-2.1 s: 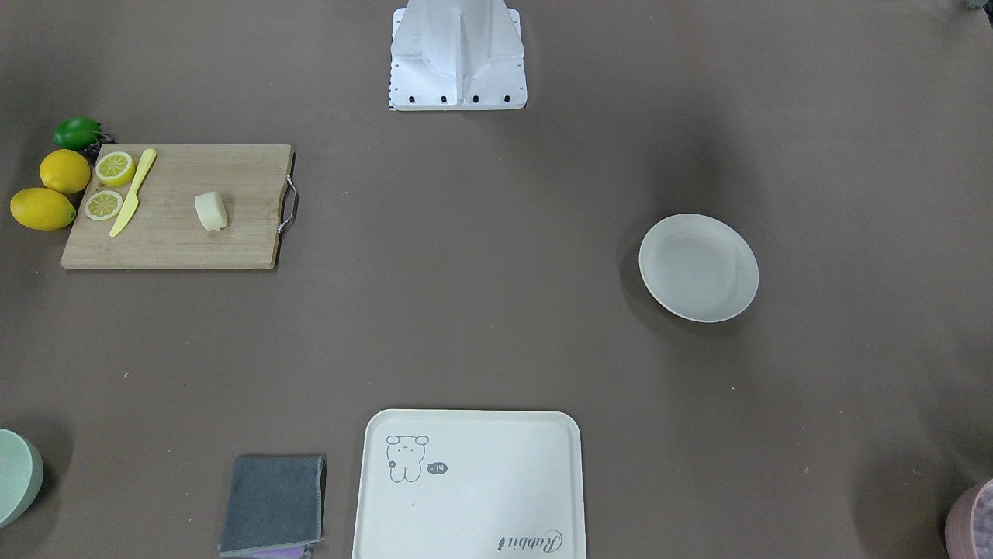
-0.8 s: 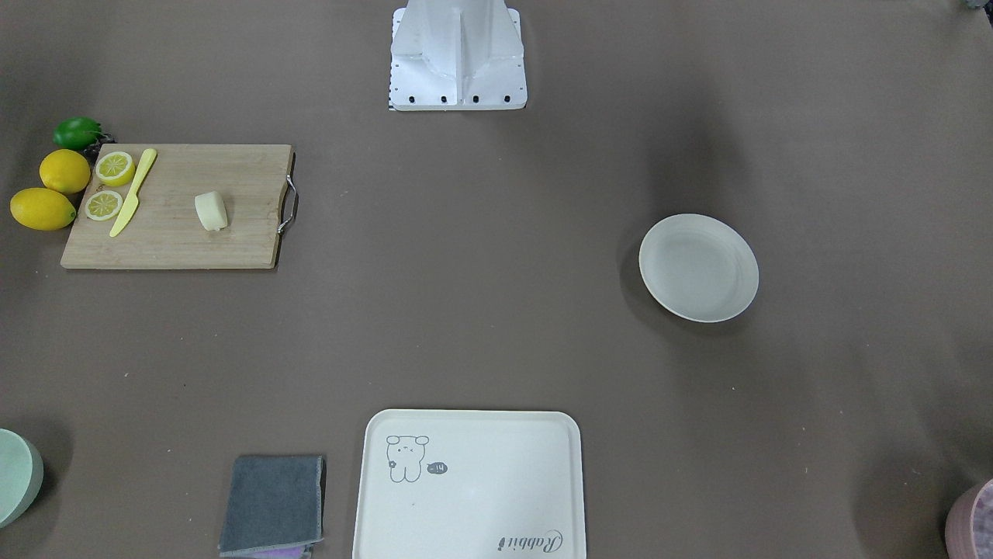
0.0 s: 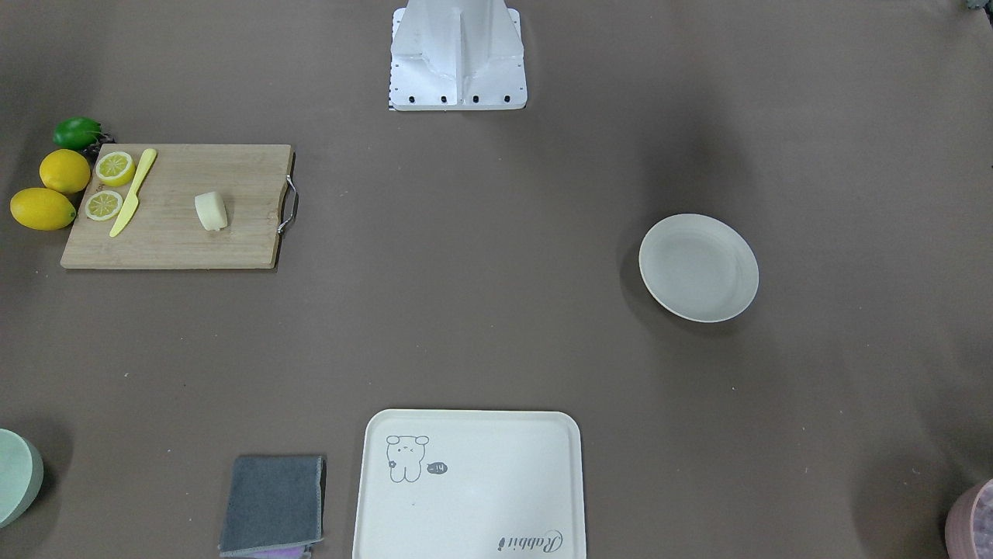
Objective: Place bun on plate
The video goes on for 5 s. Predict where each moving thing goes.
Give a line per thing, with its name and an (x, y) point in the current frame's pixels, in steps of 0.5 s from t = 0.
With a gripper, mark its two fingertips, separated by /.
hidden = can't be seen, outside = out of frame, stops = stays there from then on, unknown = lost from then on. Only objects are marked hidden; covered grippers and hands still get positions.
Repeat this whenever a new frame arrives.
round white plate: (698, 269) (698, 269) (698, 269) (698, 269) (698, 269) (698, 269) (693, 268) (673, 268) (624, 265) (524, 258) (478, 253)
robot's left gripper: outside outside outside outside/(938, 211) (866, 247)/(809, 239) (804, 274)/(754, 266) (770, 280)/(733, 274) (742, 274)/(739, 273) (693, 269)/(691, 269) (575, 254)/(573, 254) (511, 241)/(508, 240)
robot's right gripper: outside outside outside outside outside outside outside outside outside (70, 219)/(7, 232) (169, 207)/(110, 219)

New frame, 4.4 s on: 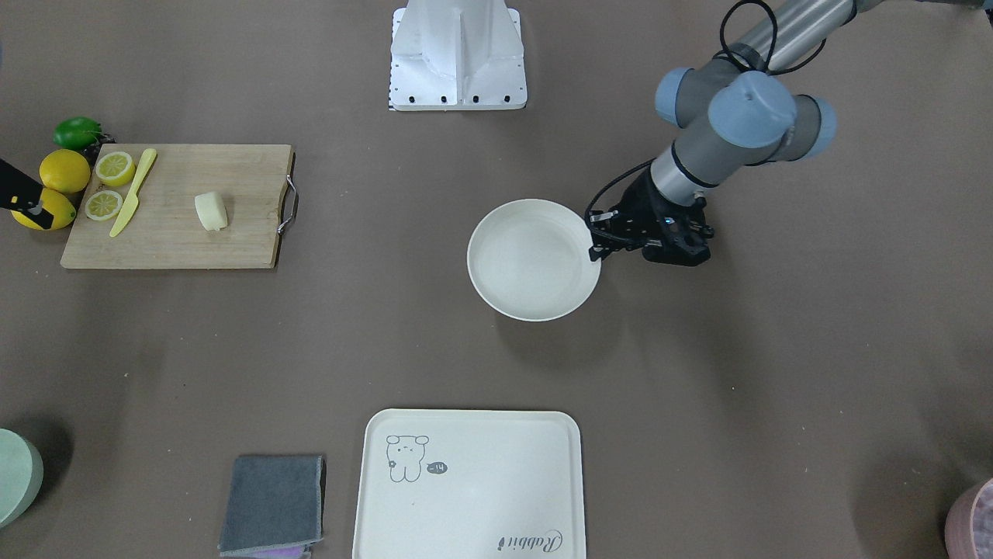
round white plate: (534, 259) (488, 254) (442, 249) (432, 250) stops
small pale bun: (211, 211) (211, 211) (211, 211) (221, 212) (233, 214) (246, 216) (331, 220) hidden hidden hidden hidden
robot's left gripper: (597, 258)/(595, 257) (519, 241)/(516, 240) (494, 246)/(492, 246) (490, 245)/(485, 245) (506, 243)/(461, 239) (512, 245)/(466, 241) (588, 249)/(543, 246) (671, 245)/(626, 241) (689, 235)/(644, 230) stops
robot's right gripper: (45, 223)/outside (151, 208)/(91, 221) (212, 203)/(155, 216) (235, 205)/(183, 218) (233, 206)/(206, 213) (242, 210)/(233, 213) (324, 215)/(319, 217) (415, 238)/(409, 239) (427, 256)/(422, 257) (429, 252)/(425, 252) (437, 248)/(419, 251)

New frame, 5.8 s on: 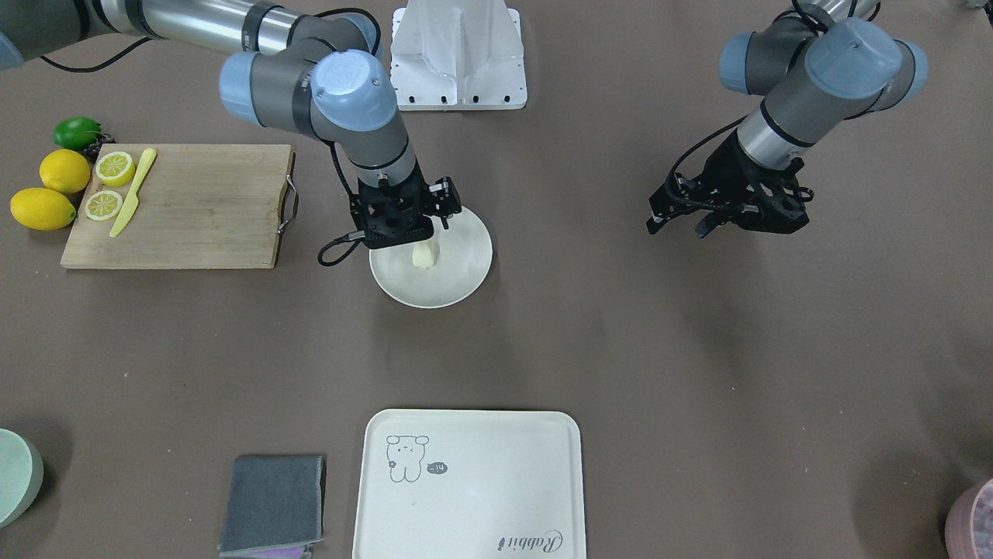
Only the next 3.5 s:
robot's left gripper: (695, 235)/(651, 230) (808, 243)/(761, 235) (981, 229)/(921, 218) outside/(969, 186) outside/(972, 184) outside/(975, 185) outside/(982, 184) outside/(984, 184)
robot's right gripper: (445, 229)/(391, 238) (323, 224)/(257, 235) (66, 251)/outside outside outside stops

